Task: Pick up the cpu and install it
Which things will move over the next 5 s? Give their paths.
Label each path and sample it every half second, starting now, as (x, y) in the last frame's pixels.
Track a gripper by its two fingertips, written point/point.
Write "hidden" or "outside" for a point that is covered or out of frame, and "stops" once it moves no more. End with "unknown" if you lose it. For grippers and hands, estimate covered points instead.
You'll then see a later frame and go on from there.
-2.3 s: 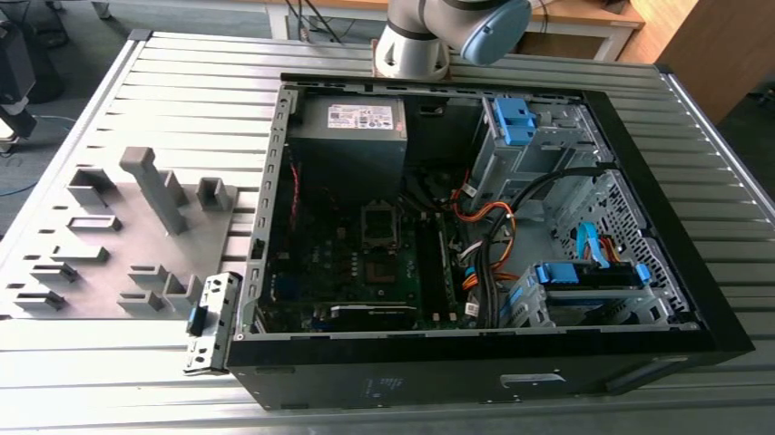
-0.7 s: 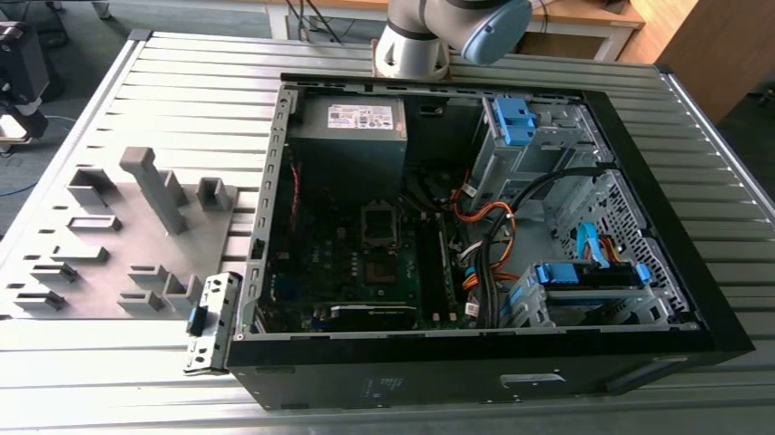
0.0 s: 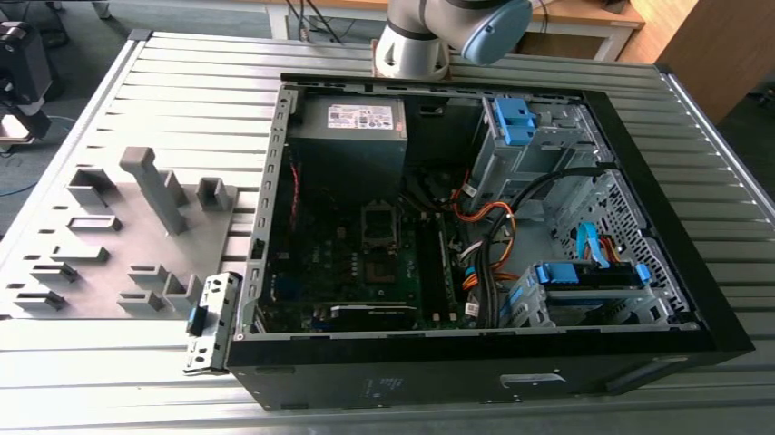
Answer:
silver square CPU chip: (12, 130) (15, 130) (23, 131) (37, 131) (52, 131) (66, 131) (81, 132) (101, 132) (121, 132) (141, 133) (161, 134)
gripper: (43, 143)/(0, 143) (44, 143)/(1, 143) (50, 143)/(6, 143) (58, 143)/(15, 143) (72, 143)/(29, 143) (91, 143)/(48, 143) (109, 143)/(67, 144) (129, 143)/(87, 144) (148, 143)/(107, 144) (169, 143)/(127, 144) (188, 143)/(147, 144)

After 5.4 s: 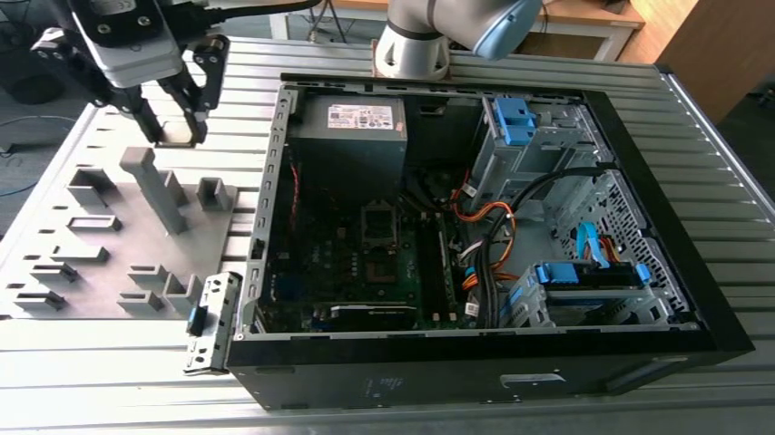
silver square CPU chip: (177, 134) (187, 135) (192, 135) (194, 135) (196, 135) (197, 135) (199, 135) (203, 135) (208, 135) (213, 135) (217, 135)
gripper: (202, 143)/(162, 144) (215, 143)/(175, 144) (217, 143)/(176, 144) (217, 143)/(177, 144) (219, 143)/(179, 144) (220, 143)/(179, 144) (222, 143)/(182, 144) (227, 143)/(187, 144) (233, 143)/(193, 144) (238, 143)/(198, 144) (243, 143)/(204, 144)

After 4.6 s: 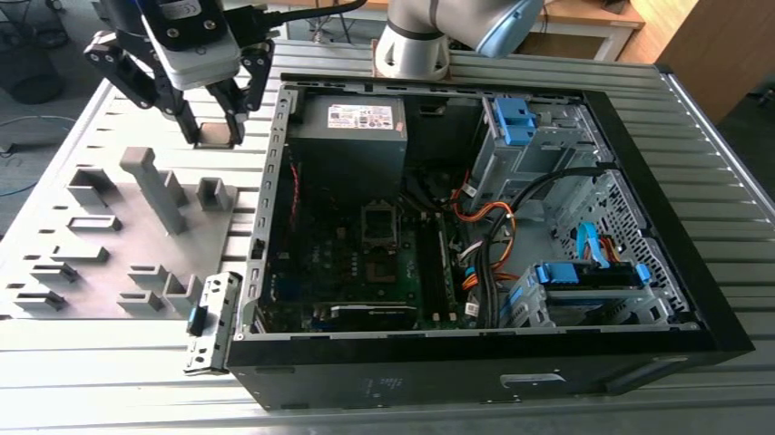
silver square CPU chip: (214, 135) (218, 135) (221, 135) (222, 135) (223, 135) (231, 136) (242, 138) (254, 139) (268, 141) (285, 143) (307, 144)
gripper: (239, 143)/(199, 144) (245, 143)/(205, 144) (246, 143)/(206, 144) (246, 143)/(206, 144) (247, 143)/(207, 144) (254, 143)/(214, 144) (265, 144)/(226, 145) (275, 146)/(236, 146) (289, 147)/(250, 148) (305, 148)/(267, 149) (327, 149)/(289, 150)

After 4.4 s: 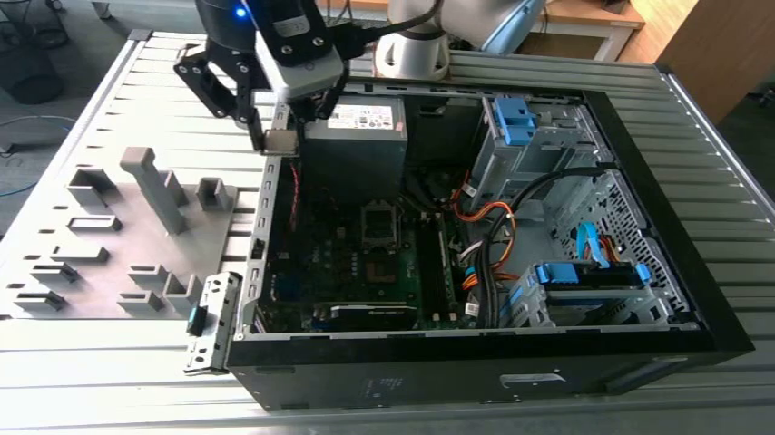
silver square CPU chip: (281, 143) (303, 143) (325, 145) (349, 146) (366, 148) (383, 150) (393, 153) (393, 159) (392, 164) (391, 170) (391, 176)
gripper: (302, 148)/(263, 149) (322, 149)/(285, 150) (345, 150)/(308, 151) (367, 151)/(330, 152) (389, 152)/(353, 152) (410, 152)/(373, 153) (414, 155)/(379, 156) (414, 161)/(379, 162) (413, 167)/(379, 168) (412, 173)/(378, 173) (412, 178)/(378, 179)

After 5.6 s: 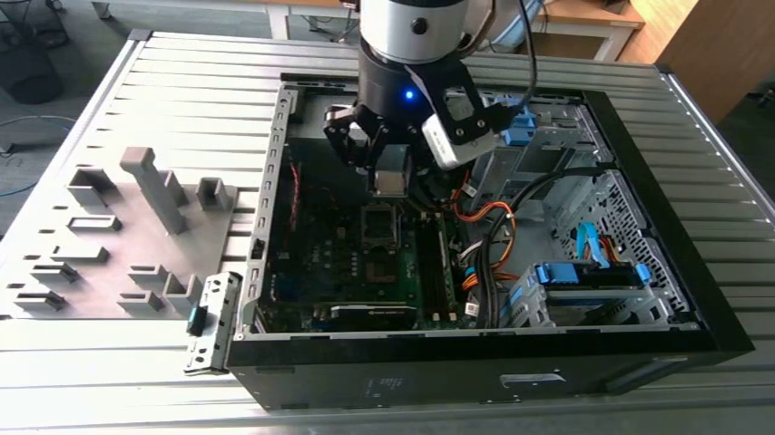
silver square CPU chip: (390, 184) (389, 188) (387, 193) (387, 196) (386, 198) (385, 201) (385, 207) (384, 213) (384, 220) (383, 226) (382, 231)
gripper: (411, 186)/(377, 186) (409, 192)/(376, 192) (408, 196)/(375, 197) (408, 197)/(375, 197) (407, 197)/(375, 198) (406, 202)/(374, 203) (405, 208)/(374, 209) (405, 216)/(374, 217) (405, 223)/(374, 224) (404, 229)/(373, 229) (404, 234)/(373, 235)

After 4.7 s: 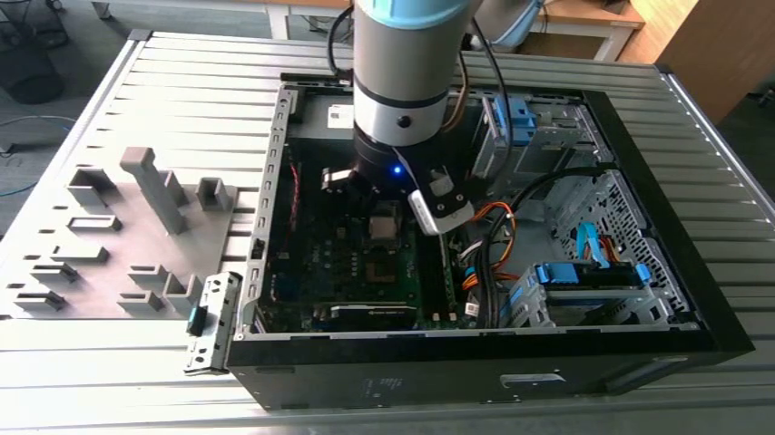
silver square CPU chip: (383, 228) (382, 233) (381, 238) (381, 244) (381, 248) (381, 251) (381, 253) (381, 255) (381, 253) (382, 247) (384, 240)
gripper: (404, 231)/(373, 232) (404, 235)/(373, 236) (404, 240)/(373, 241) (403, 247)/(373, 248) (403, 252)/(373, 253) (403, 252)/(373, 253) (403, 256)/(373, 257) (403, 259)/(373, 260) (403, 259)/(373, 260) (404, 252)/(374, 253) (406, 242)/(374, 243)

